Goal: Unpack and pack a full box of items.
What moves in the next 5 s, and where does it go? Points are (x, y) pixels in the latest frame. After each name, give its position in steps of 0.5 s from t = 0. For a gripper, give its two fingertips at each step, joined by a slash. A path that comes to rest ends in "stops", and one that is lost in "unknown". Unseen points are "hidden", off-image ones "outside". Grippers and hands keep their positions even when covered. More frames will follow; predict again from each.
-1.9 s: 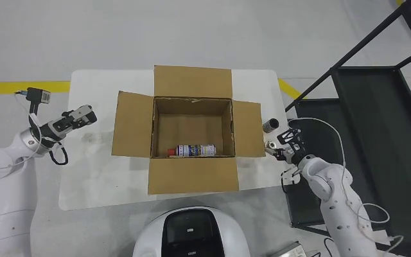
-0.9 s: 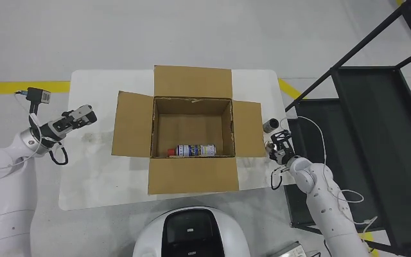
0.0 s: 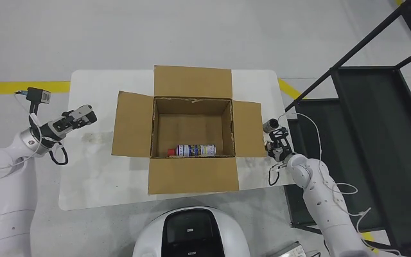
small metal flange: (270, 146) (270, 146) (271, 145) (271, 144) (274, 137) (267, 128) (224, 122) (201, 122) (199, 129) (196, 141) (195, 140)
robot's right gripper: (264, 146)/(270, 144) (265, 145)/(270, 143) (271, 142)/(272, 142) (268, 146)/(269, 146) (273, 137)/(274, 136) (267, 128)/(268, 127) (220, 126)/(221, 125) (199, 125)/(200, 124) (200, 130)/(202, 126) (212, 125)/(224, 107) (270, 118)/(286, 109)

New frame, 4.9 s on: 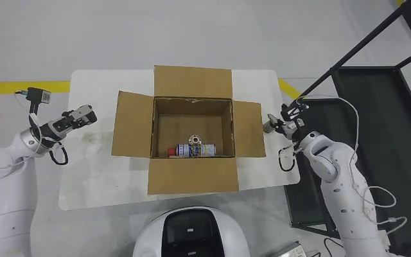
short metal pipe: (271, 125) (271, 125) (272, 123) (275, 118) (278, 113) (251, 108) (197, 119) (182, 121) (185, 125) stops
robot's left gripper: (96, 110)/(89, 108) (96, 110)/(89, 108) (96, 110)/(89, 108) (96, 110)/(89, 108) (96, 110)/(89, 108) (96, 110)/(89, 108) (96, 110)/(89, 108) (96, 110)/(89, 108) (96, 110)/(89, 108) (96, 110)/(89, 108) (103, 112)/(102, 108)
robot's right gripper: (265, 117)/(279, 107) (263, 130)/(290, 121) (259, 131)/(285, 124) (263, 125)/(278, 121) (269, 115)/(277, 113) (235, 112)/(244, 103) (184, 129)/(189, 117) (176, 126)/(179, 116) (177, 131)/(180, 122) (174, 135)/(182, 109) (190, 150)/(202, 114)

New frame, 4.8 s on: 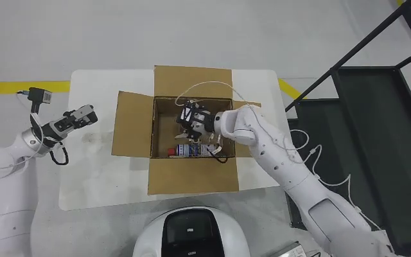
robot's left gripper: (97, 110)/(91, 108) (116, 112)/(117, 106) (142, 106)/(139, 103) (170, 113)/(174, 109) (176, 117)/(186, 117) (170, 106)/(176, 106) (144, 98)/(145, 97) (140, 85)/(145, 85) (142, 79)/(152, 81) (142, 80)/(158, 82) (150, 78)/(166, 76)
robot's right gripper: (176, 141)/(187, 105) (218, 146)/(231, 119) (219, 145)/(233, 119) (256, 122)/(263, 116) (257, 131)/(260, 135) (251, 136)/(242, 133) (215, 147)/(220, 138) (232, 146)/(231, 138) (237, 153)/(237, 146) (241, 148)/(242, 149) (246, 155)/(244, 166)

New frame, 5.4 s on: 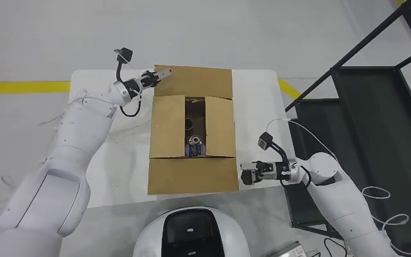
robot's left gripper: (156, 76)/(170, 71) (161, 75)/(168, 75) (165, 88)/(174, 97) (161, 94)/(169, 105) (156, 97)/(163, 108) (142, 98)/(144, 106) (130, 101)/(129, 109) (128, 105)/(126, 111) (130, 105)/(125, 107) (124, 123)/(97, 122) (125, 120)/(95, 116)
robot's right gripper: (242, 164)/(240, 176) (246, 155)/(243, 168) (234, 168)/(230, 180) (239, 147)/(227, 159) (229, 132)/(225, 137) (231, 117)/(226, 124) (226, 115)/(228, 127) stops

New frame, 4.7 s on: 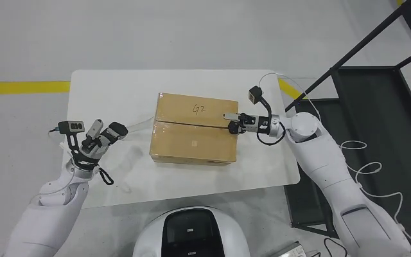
clear tape strip: (121, 130) (121, 130) (121, 130) (121, 130) (121, 130) (121, 127) (133, 122) (145, 118) (152, 118) (159, 118) (172, 120)
robot's left gripper: (124, 123)/(98, 122) (129, 124)/(96, 115) (142, 131)/(115, 119) (141, 130)/(114, 117) (139, 127)/(114, 114) (140, 123)/(114, 109) (144, 111)/(112, 101) (163, 112)/(138, 100) (171, 116)/(158, 107) (169, 114)/(167, 105) (179, 117)/(190, 110)

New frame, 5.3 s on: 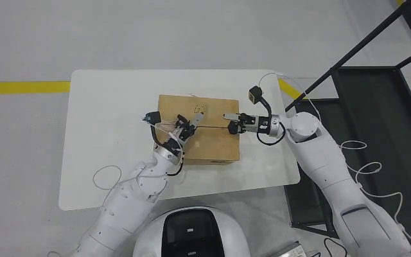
clear tape strip: (180, 122) (185, 125) (191, 127) stops
robot's left gripper: (187, 116)/(203, 115) (185, 114)/(190, 112) (145, 113)/(134, 100) (124, 109)/(108, 87) (113, 111)/(92, 86) stops
robot's right gripper: (225, 114)/(228, 126) (225, 114)/(228, 126) (229, 111)/(231, 123) (239, 114)/(235, 122) (213, 127)/(214, 132) (213, 134)/(215, 148) (213, 126)/(215, 147) (214, 128)/(215, 138) (220, 129)/(220, 130) (229, 118)/(229, 118) (234, 111)/(235, 112)

